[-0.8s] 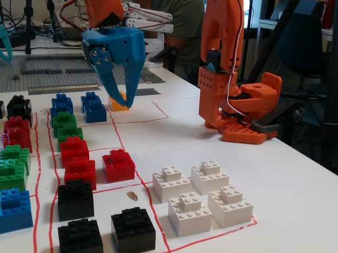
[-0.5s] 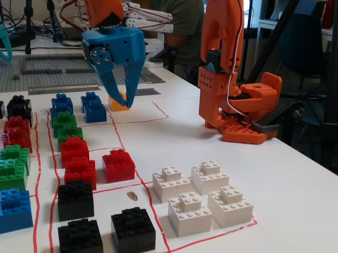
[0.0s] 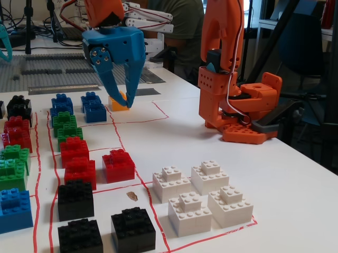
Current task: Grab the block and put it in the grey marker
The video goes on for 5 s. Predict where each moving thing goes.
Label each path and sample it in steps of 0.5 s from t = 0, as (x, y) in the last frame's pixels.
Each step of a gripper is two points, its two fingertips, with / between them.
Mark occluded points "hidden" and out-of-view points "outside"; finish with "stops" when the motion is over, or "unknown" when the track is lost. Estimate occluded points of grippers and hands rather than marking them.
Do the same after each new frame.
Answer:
white toy block: (210, 178) (210, 178) (210, 178) (210, 178) (210, 178) (210, 178) (213, 178) (216, 169) (202, 145) (163, 110) (117, 85)
gripper: (127, 108)/(127, 108) (143, 115)/(143, 115) (179, 138)/(179, 138) (239, 152)/(231, 153) (237, 159)/(210, 164) (234, 165)/(207, 169) (230, 179)/(206, 184) (230, 182)/(212, 186) (231, 137)/(218, 146) (175, 111)/(166, 118) (127, 91)/(115, 95)

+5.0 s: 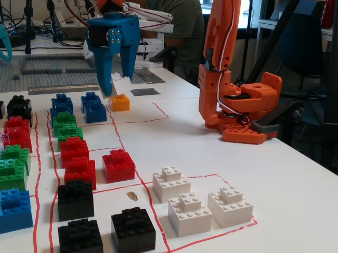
white toy block: (117, 85) (111, 76) (135, 72) (137, 79) (142, 79) (145, 82) (143, 85) (141, 87) stops
gripper: (127, 91)/(115, 95) (119, 82)/(107, 83) (142, 79)/(131, 80) (144, 85)/(134, 86) (154, 83)/(144, 84) (152, 87)/(142, 88) (147, 88)/(137, 88) (154, 86)/(139, 88) (143, 56)/(124, 56) (120, 77)/(109, 78) (114, 87)/(114, 87)

